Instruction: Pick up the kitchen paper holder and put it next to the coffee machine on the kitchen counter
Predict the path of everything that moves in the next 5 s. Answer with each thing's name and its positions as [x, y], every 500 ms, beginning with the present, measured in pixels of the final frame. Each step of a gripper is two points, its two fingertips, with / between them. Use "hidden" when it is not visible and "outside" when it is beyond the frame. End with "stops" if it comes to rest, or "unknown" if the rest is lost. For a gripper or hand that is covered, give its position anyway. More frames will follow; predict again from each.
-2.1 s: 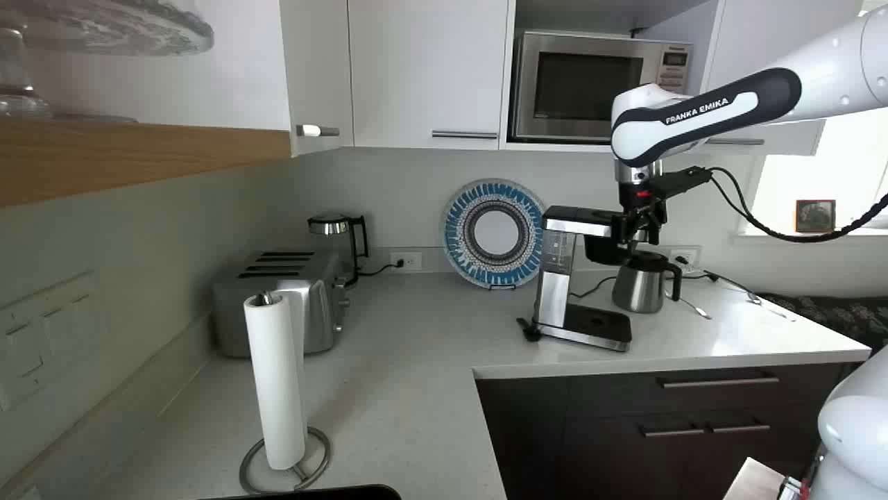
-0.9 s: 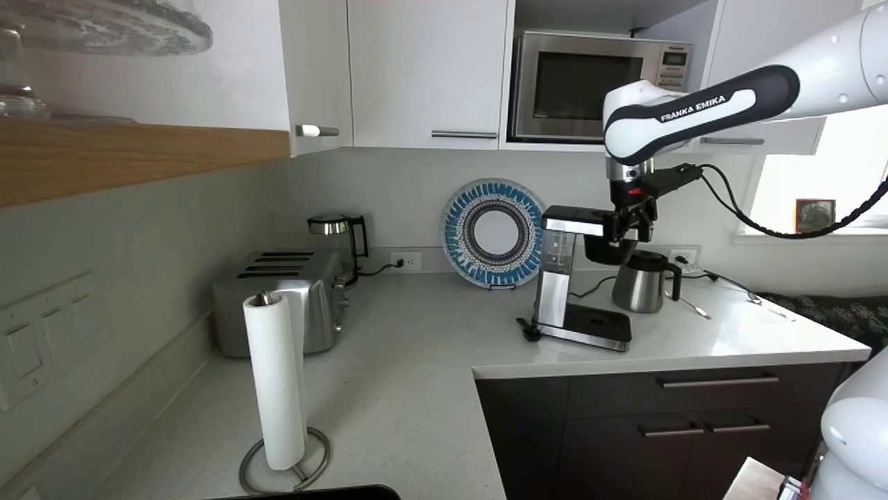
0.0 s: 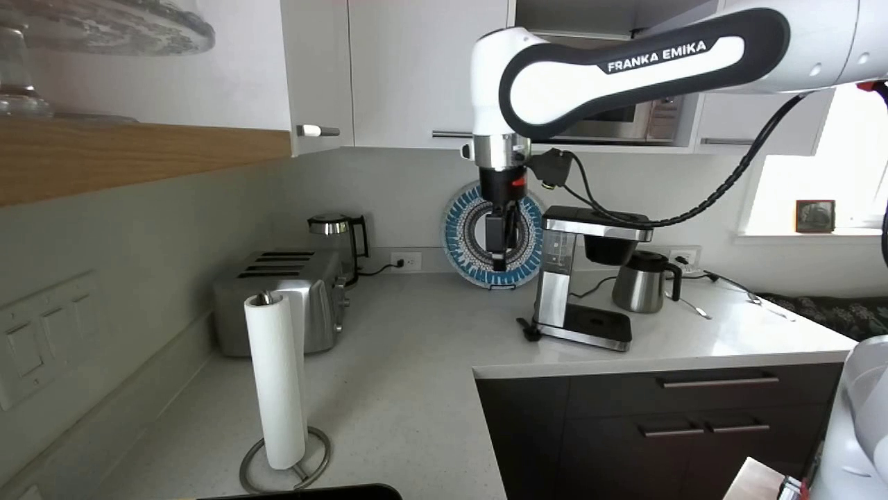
gripper: [511, 248]/[501, 269] [444, 236]/[438, 259] [437, 234]/[430, 256] [364, 253]/[346, 273] [321, 294]/[286, 316] [310, 305]/[271, 329] [309, 291]/[260, 305] [318, 273]/[263, 284] [303, 277]/[246, 296] [280, 277]/[236, 293] [268, 277]/[229, 289]

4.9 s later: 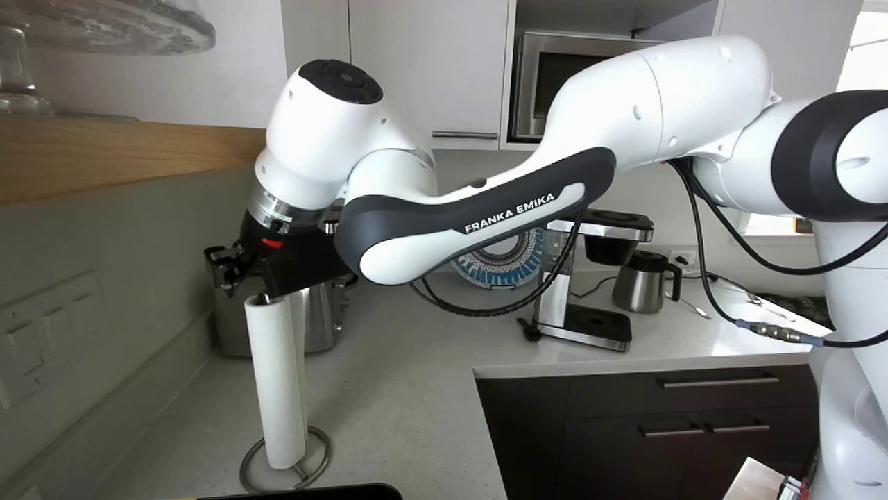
white paper towel roll on metal holder: [282, 389] [282, 389] [282, 389] [282, 389] [278, 389] [278, 389] [279, 389] [279, 389] [287, 384] [307, 372] [326, 360]
gripper: [269, 277]/[230, 289] [266, 282]/[227, 291] [272, 287]/[237, 295] [267, 291]/[243, 296] [266, 286]/[237, 292] [267, 285]/[241, 290] [272, 287]/[249, 292] [270, 289]/[252, 292] [270, 292]/[262, 294] [281, 291]/[273, 293] [311, 266]/[303, 267]

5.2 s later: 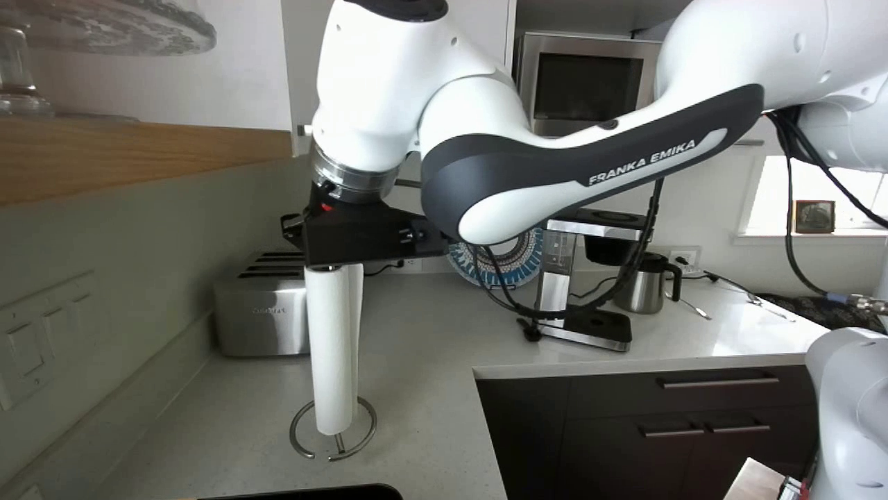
white paper towel roll on metal holder: [334, 356] [395, 321] [433, 298] [437, 294] [445, 283] [461, 255] [484, 253] [501, 267] [495, 274] [489, 280] [483, 285]
gripper: [333, 257]/[325, 258] [407, 238]/[401, 238] [442, 199]/[437, 200] [438, 209]/[432, 210] [449, 201]/[444, 202] [473, 183]/[468, 184] [497, 190]/[493, 189] [513, 207]/[509, 206] [505, 215]/[501, 215] [492, 220]/[488, 220] [486, 229]/[482, 229]

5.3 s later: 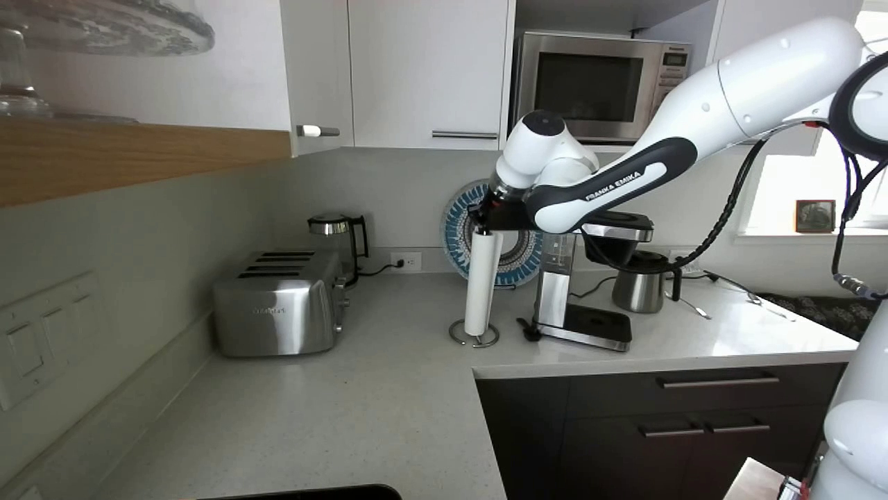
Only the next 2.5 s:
gripper: [485, 230]/[481, 230] [487, 218]/[469, 218] [493, 228]/[457, 226] [555, 235]/[513, 233] [618, 195]/[577, 190] unknown

